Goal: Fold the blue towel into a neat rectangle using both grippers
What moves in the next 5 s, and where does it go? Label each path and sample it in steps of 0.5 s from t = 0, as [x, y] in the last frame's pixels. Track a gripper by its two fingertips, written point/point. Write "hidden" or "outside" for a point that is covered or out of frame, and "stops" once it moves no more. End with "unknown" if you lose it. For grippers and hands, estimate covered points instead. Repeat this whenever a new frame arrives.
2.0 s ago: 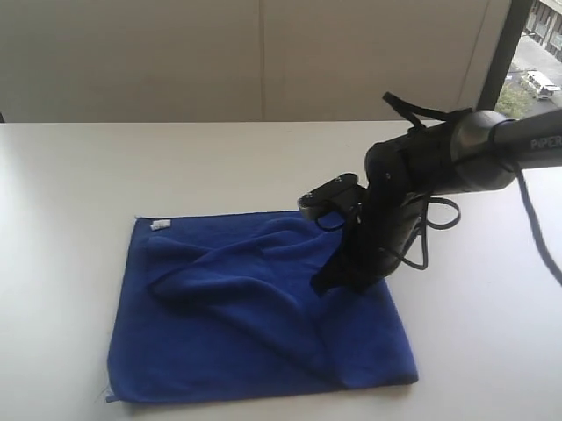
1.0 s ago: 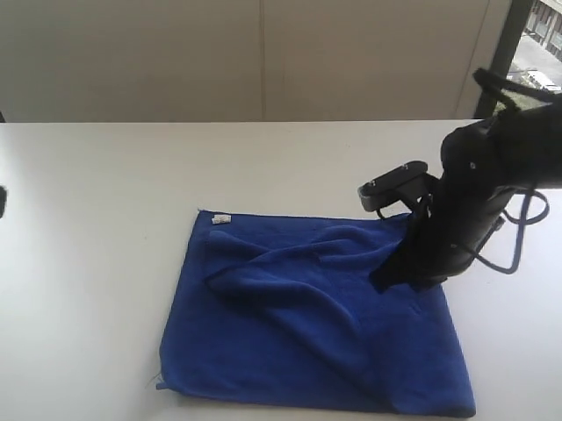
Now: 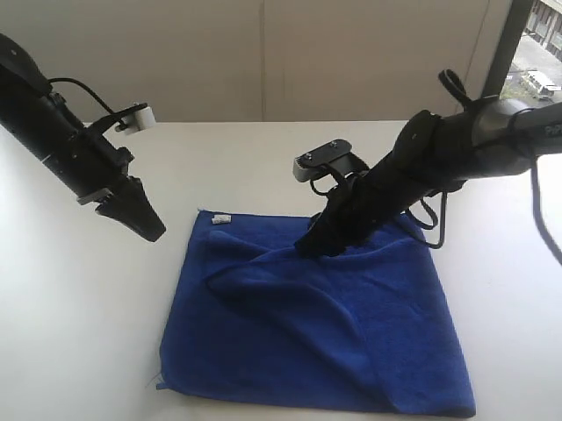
robot's left gripper: [158, 237]/[159, 237] [158, 230]/[159, 230] [157, 231]/[159, 232] [157, 231]/[159, 232] [164, 220]/[163, 222] [205, 206]/[200, 238] [241, 203]/[248, 232] [233, 177]/[234, 177] [236, 211]/[240, 212] [256, 206]/[261, 213] [258, 204]/[265, 213]
robot's right gripper: [305, 250]/[325, 238] [297, 261]/[316, 250] [299, 262]/[308, 256] [301, 245]/[302, 244] [353, 210]/[353, 209] [381, 160]/[382, 159] [380, 167]/[381, 167] [380, 171]/[381, 170] [380, 173]/[380, 172] [368, 179]/[369, 178] [366, 179]/[366, 179]

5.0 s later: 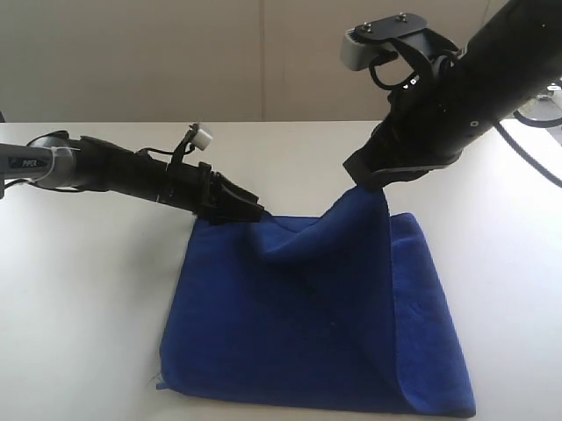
blue towel: [314, 310] [314, 310] [314, 309] [313, 303] [304, 303] [302, 310] [294, 310] [289, 309] stops
robot's left gripper: [258, 204]/[265, 213] [272, 213]/[278, 221] [274, 216]/[275, 217] [272, 158]/[272, 159] [260, 141]/[261, 143] [231, 178]/[231, 181] [216, 192]/[216, 195] [205, 197]/[204, 204] [200, 174]/[201, 206] [197, 171]/[201, 200] [215, 233]/[216, 234]
robot's right gripper: [366, 179]/[366, 179] [366, 179]/[366, 179] [366, 179]/[366, 179] [375, 176]/[375, 176] [301, 229]/[302, 229] [189, 310]/[190, 309] [175, 316]/[175, 316] [160, 360]/[161, 359] [135, 393]/[167, 355] [177, 353]/[198, 324] [316, 249]/[316, 249]

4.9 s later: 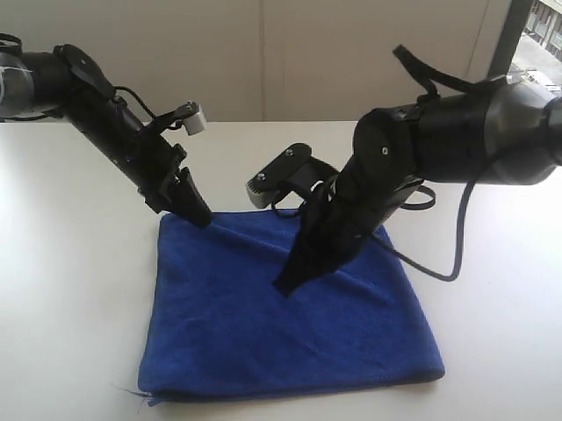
blue towel: [287, 309] [287, 309] [287, 309] [285, 311] [286, 309] [286, 308] [286, 308] [288, 308] [289, 308] [284, 315] [270, 319]
robot's left gripper: [211, 223]/[211, 224] [220, 333]/[221, 336] [200, 360]/[201, 363] [193, 378]/[194, 380] [203, 370]/[205, 372] [199, 223]/[201, 225] [191, 234]/[193, 235] [189, 234]/[191, 235] [213, 262]/[215, 264] [226, 375]/[227, 378] [200, 418]/outside
robot's right gripper: [302, 265]/[303, 264] [352, 220]/[352, 219] [341, 219]/[341, 219] [344, 218]/[344, 218] [339, 212]/[340, 212] [344, 184]/[344, 184] [391, 302]/[391, 302] [397, 311]/[397, 311] [395, 256]/[395, 255] [399, 236]/[399, 236] [402, 227]/[402, 227]

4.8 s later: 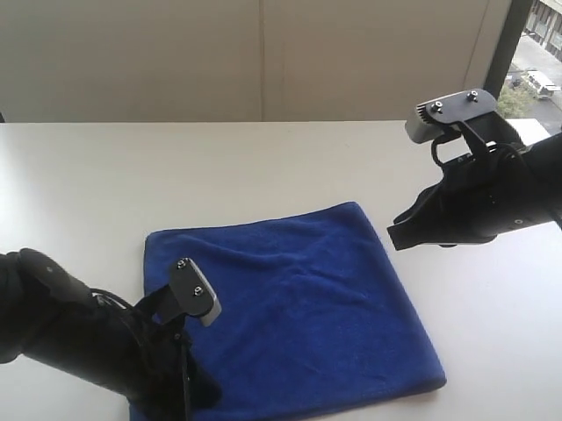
blue towel: [281, 320] [255, 317] [228, 313] [228, 313] [233, 309] [288, 286] [363, 262] [364, 266] [345, 274] [326, 280] [323, 281]
robot's left gripper: [210, 402]/[212, 405] outside [121, 343]/[124, 345] [129, 334]/[131, 335] [70, 356]/[73, 358] [65, 344]/[68, 345] [64, 342]/[67, 344] [67, 345]/[70, 347] [67, 347]/[70, 348] [68, 350]/[71, 351] [69, 351]/[72, 353]
robot's right gripper: [402, 227]/[402, 226] [402, 227]/[402, 227] [401, 226]/[401, 226] [351, 235]/[352, 235] [239, 218]/[239, 218] [308, 215]/[308, 215] [403, 193]/[403, 193] [307, 287]/[307, 287] [273, 295]/[273, 295] [218, 286]/[218, 286] [274, 281]/[274, 281]

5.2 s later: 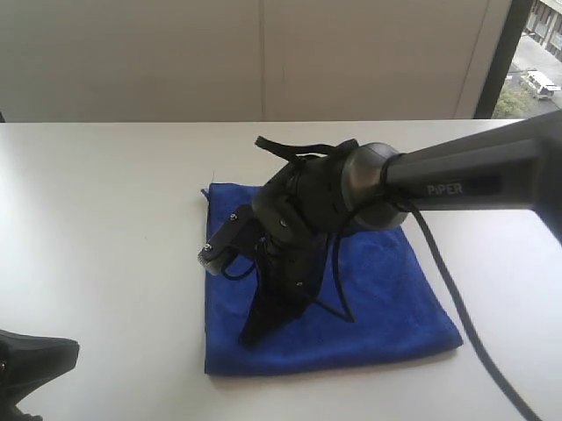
blue towel: [323, 281] [306, 280] [302, 281] [302, 281] [302, 281] [302, 281] [302, 281] [302, 281] [302, 281] [292, 292] [281, 308]
robot's left gripper: [69, 351]/[72, 353] [69, 351]/[72, 353] [102, 287]/[105, 289] [202, 252]/[203, 255] [177, 295]/[172, 323] [179, 303]/[165, 357] [188, 306]/[177, 361] [192, 336]/[179, 389] [193, 345]/[182, 391] [188, 368]/[186, 376] [158, 400]/[157, 407]
robot's right gripper: [284, 308]/[284, 307] [258, 310]/[258, 310] [280, 203]/[280, 202] [435, 229]/[435, 229] [414, 285]/[416, 276] [414, 335]/[416, 296] [417, 390]/[408, 346] [413, 390]/[404, 347] [408, 381]/[402, 350] [404, 368]/[404, 366] [420, 385]/[420, 383]

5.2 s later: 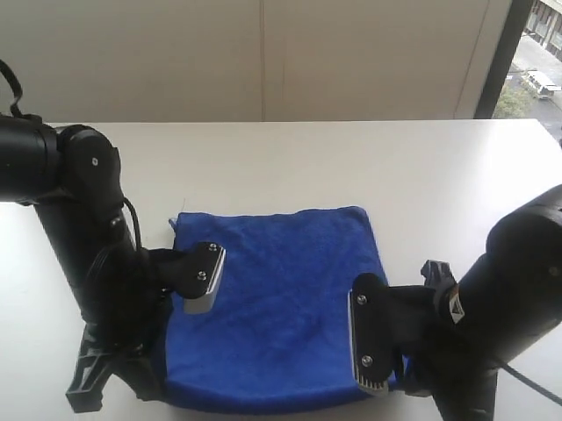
blue towel: [279, 313] [277, 290] [280, 277] [273, 266] [271, 260] [268, 255] [268, 254] [268, 254] [268, 254] [269, 253] [271, 250]
robot's left gripper: [155, 392]/[153, 398] [161, 326]/[160, 332] [196, 238]/[197, 244] [184, 228]/[186, 233] [184, 217]/[186, 222] [179, 184]/[198, 220] [185, 218]/[187, 220] [214, 182]/[216, 183] [208, 216]/[210, 217] [202, 216]/[204, 217] [200, 165]/[202, 165]
robot's right gripper: [415, 388]/[414, 386] [391, 301]/[391, 300] [370, 251]/[371, 249] [353, 221]/[354, 220] [345, 214]/[346, 213] [346, 222]/[362, 192] [356, 165]/[357, 165] [323, 179]/[323, 179] [337, 218]/[337, 218] [355, 233]/[355, 233] [358, 172]/[359, 172]

